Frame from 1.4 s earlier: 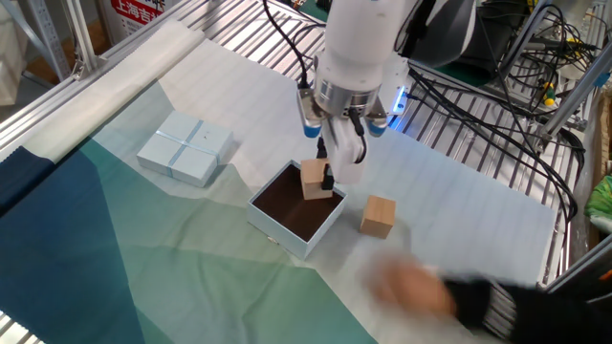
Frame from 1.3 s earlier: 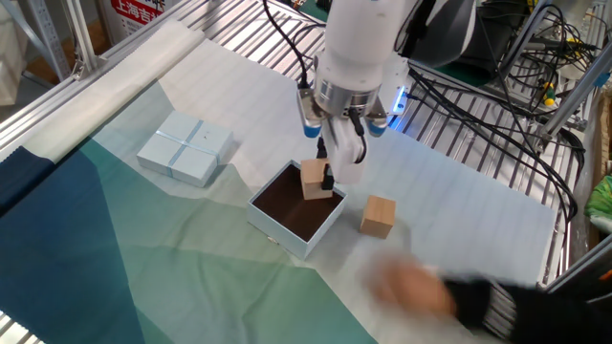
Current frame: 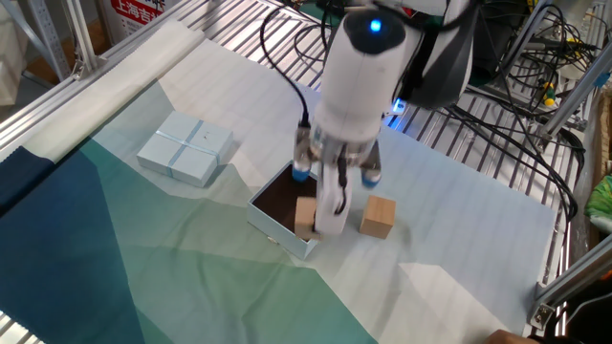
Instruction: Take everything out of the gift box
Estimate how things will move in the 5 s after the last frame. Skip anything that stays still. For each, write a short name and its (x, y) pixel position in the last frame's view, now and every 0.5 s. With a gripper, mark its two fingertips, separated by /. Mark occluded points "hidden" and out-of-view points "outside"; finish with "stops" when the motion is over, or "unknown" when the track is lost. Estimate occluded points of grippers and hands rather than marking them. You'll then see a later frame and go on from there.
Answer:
light wooden cube: (309, 218) (301, 240) (294, 257) (290, 263) (287, 267) (304, 278) stops
gripper: (317, 207)/(317, 228) (311, 230)/(309, 252) (306, 245)/(302, 266) (299, 257)/(294, 278) (298, 259)/(292, 280) (298, 259)/(292, 280) (299, 256)/(292, 283) (303, 241)/(298, 282) (306, 226)/(310, 268) (310, 203)/(324, 243) (311, 186)/(334, 223)

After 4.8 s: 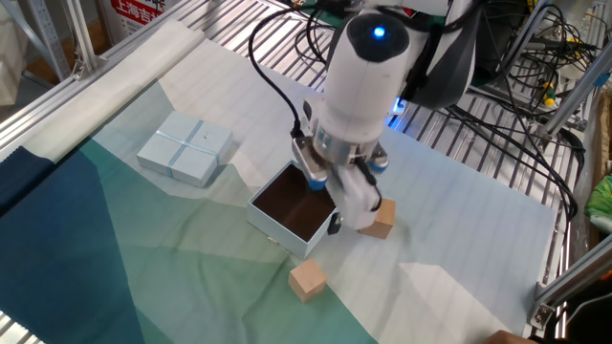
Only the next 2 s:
gripper: (311, 189)/(332, 227) (307, 174)/(334, 208) (299, 169)/(327, 202) (279, 164)/(311, 194) (261, 159)/(297, 186)

